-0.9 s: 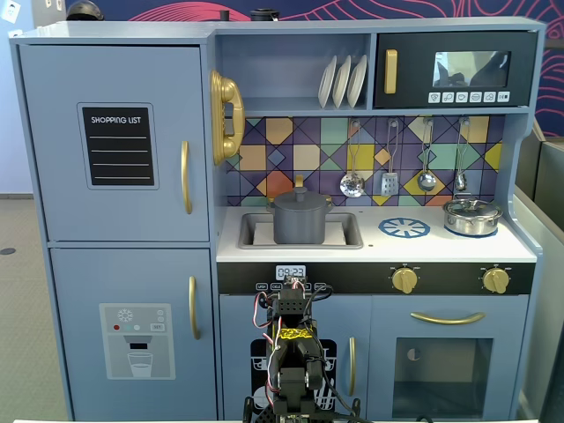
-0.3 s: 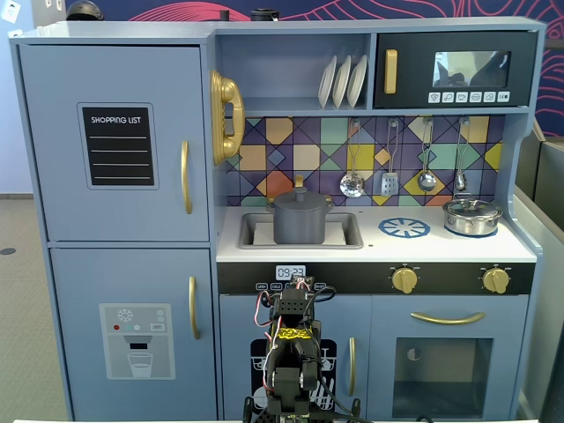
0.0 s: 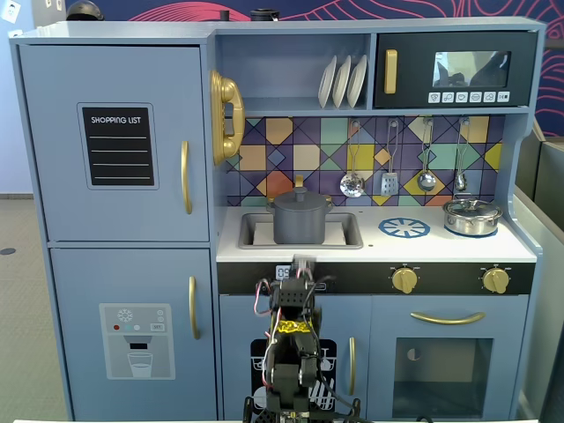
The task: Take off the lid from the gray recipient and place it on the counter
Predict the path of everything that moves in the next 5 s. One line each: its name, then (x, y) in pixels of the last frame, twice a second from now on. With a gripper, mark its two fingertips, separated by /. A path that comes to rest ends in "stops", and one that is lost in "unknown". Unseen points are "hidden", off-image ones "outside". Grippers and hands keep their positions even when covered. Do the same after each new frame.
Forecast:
gray pot lid: (300, 199) (300, 199) (300, 199) (300, 199) (300, 199) (300, 191) (358, 186) (395, 214) (401, 235) (395, 237) (394, 237)
black robot gripper: (300, 291)/(308, 291) (291, 228)/(303, 228) (287, 197)/(308, 197) (290, 192)/(312, 192) (295, 191)/(307, 191) (296, 183)/(305, 183) (354, 177)/(363, 179) (392, 205)/(400, 207) (397, 226)/(407, 228) (391, 229)/(404, 232) (384, 216)/(404, 218)

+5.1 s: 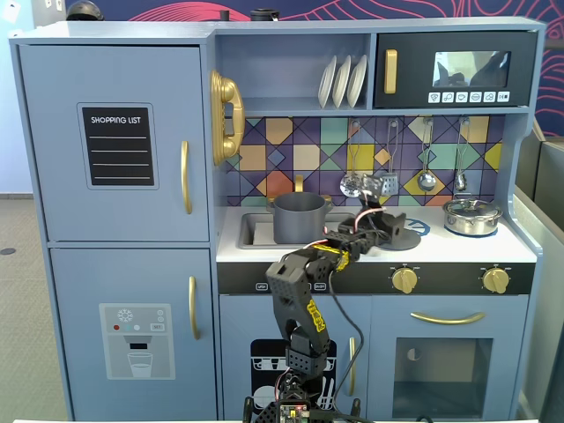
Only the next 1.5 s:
black robot gripper: (383, 212)/(405, 215) (331, 269)/(348, 270) (296, 306)/(308, 306) (292, 311)/(299, 311)

